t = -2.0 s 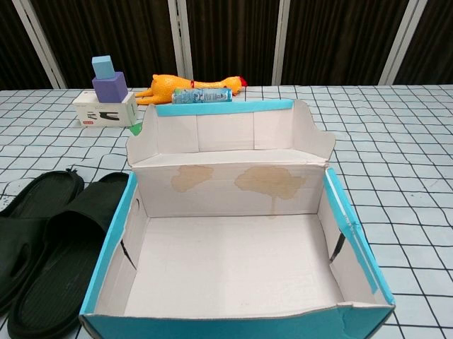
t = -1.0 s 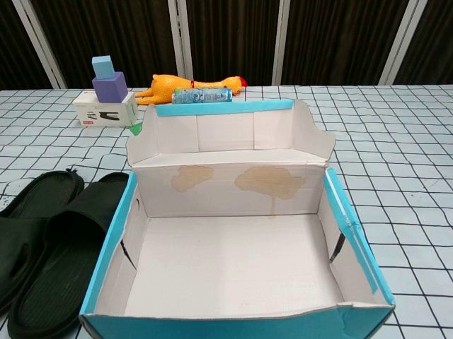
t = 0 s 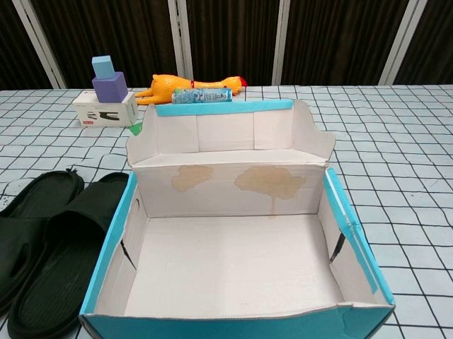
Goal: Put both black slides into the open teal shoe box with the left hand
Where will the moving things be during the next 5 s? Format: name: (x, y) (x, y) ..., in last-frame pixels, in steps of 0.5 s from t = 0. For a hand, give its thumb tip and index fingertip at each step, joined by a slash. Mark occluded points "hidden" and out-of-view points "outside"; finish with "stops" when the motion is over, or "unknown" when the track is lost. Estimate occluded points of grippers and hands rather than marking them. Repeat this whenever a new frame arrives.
black slide with frayed heel: (18, 237) (18, 237) (18, 237) (18, 237) (18, 237) (18, 237) (18, 236) (17, 234) (9, 217) (0, 177) hidden
left five-fingered robot hand: outside outside outside (0, 237)/(4, 190) (0, 242)/(10, 193) (0, 248)/(14, 196) (0, 251)/(12, 194) (0, 251)/(13, 194) outside outside outside

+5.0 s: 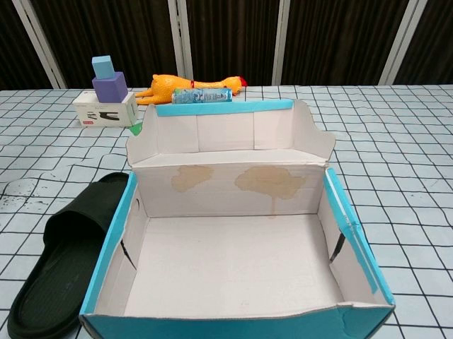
black slide with frayed heel: hidden (46, 34) (152, 55) (202, 113) (230, 120) (230, 144) (225, 156) (227, 160) (224, 166) (226, 171) (222, 172)
open teal shoe box: (235, 230) (235, 230) (235, 230) (235, 230) (235, 230) (235, 230) (235, 230) (236, 229) (235, 228) (234, 227) (225, 227)
left five-fingered robot hand: outside outside (70, 68)/(166, 0) (138, 60)/(236, 17) (170, 88)/(268, 46) (180, 124)/(275, 89) (186, 139)/(275, 110) (193, 147)/(278, 120) (188, 161)/(270, 138) (187, 172)/(267, 150) (181, 173)/(259, 149)

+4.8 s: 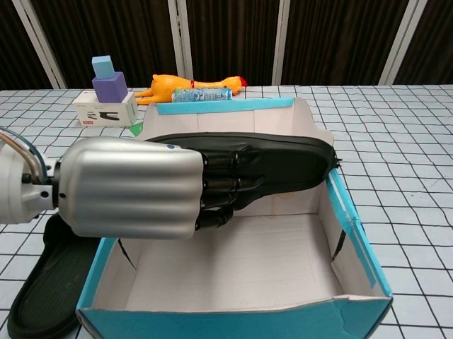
black slide with frayed heel: (224, 173) (217, 170) (212, 169) (211, 170) (211, 170) (211, 170) (211, 170) (210, 172) (201, 184) (191, 197) (188, 202)
black slide: (72, 253) (64, 252) (59, 251) (59, 251) (59, 251) (59, 251) (59, 251) (59, 251) (52, 251) (45, 251) (43, 251)
open teal shoe box: (234, 227) (212, 228) (198, 229) (196, 230) (196, 230) (196, 230) (196, 230) (196, 230) (186, 230) (175, 229) (173, 228)
left five-fingered robot hand: (184, 175)/(262, 153) (177, 169)/(253, 144) (175, 166)/(252, 138) (177, 165)/(258, 122) (178, 164)/(241, 60) (183, 155)/(236, 91) (186, 156)/(229, 119) (185, 168)/(221, 138) (177, 180)/(210, 153) (167, 193)/(199, 167) (161, 199)/(192, 175)

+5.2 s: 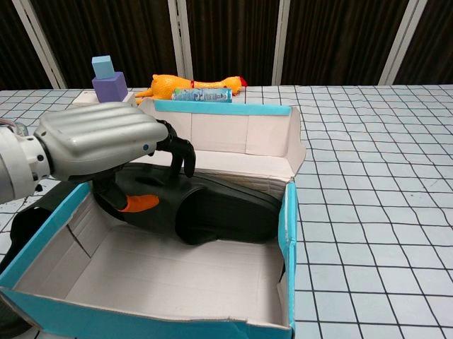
left five-fingered robot hand: (159, 201)/(189, 177) (155, 208)/(186, 186) (156, 207)/(193, 179) (154, 184)/(202, 145) (66, 162)/(118, 93) (0, 180)/(32, 136) (0, 184)/(54, 135) (9, 194)/(77, 143) (26, 207)/(88, 157) (41, 213)/(99, 161) (44, 221)/(103, 164)

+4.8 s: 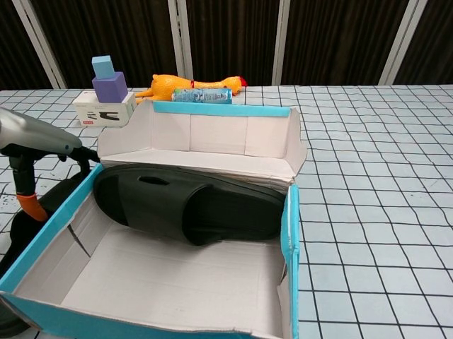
black slide: (42, 251) (39, 252) (35, 250) (27, 231) (17, 149) (35, 37) (107, 25) (177, 88) (166, 168) (171, 195) (175, 212)
left five-fingered robot hand: (45, 219)/(103, 164) (41, 224)/(102, 163) (37, 224)/(95, 169) (23, 204)/(76, 163) (4, 128)/(58, 86) (0, 49)/(53, 0) outside (134, 74)/(308, 7) (149, 152)/(297, 112) (162, 185)/(300, 148) (173, 206)/(302, 172)

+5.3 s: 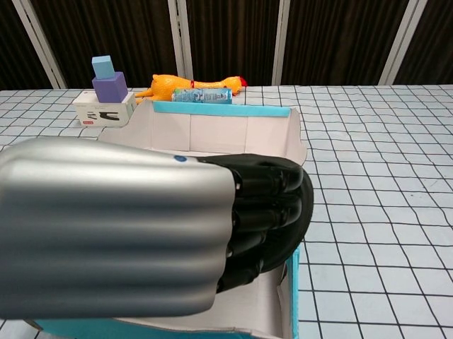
black slide with frayed heel: hidden hidden (187, 203) (184, 203) (182, 203) (178, 203) (174, 204) (161, 205) (158, 181) (177, 170) (187, 167)
black slide: (177, 213) (183, 229) (175, 243) (172, 247) (167, 257) (160, 259) (154, 263) (139, 263) (146, 235) (171, 218) (184, 213)
open teal shoe box: (172, 230) (172, 230) (170, 230) (166, 231) (163, 232) (158, 233) (153, 233) (141, 233) (146, 211) (164, 196) (174, 191)
left five-fingered robot hand: (177, 208)/(302, 177) (183, 227)/(298, 198) (170, 244)/(277, 218) (170, 251)/(271, 228) (167, 266)/(263, 248) (157, 272)/(251, 256) (153, 279)/(245, 265) (138, 280)/(229, 270) (153, 241)/(235, 226) (180, 216)/(257, 198) (193, 209)/(269, 190)

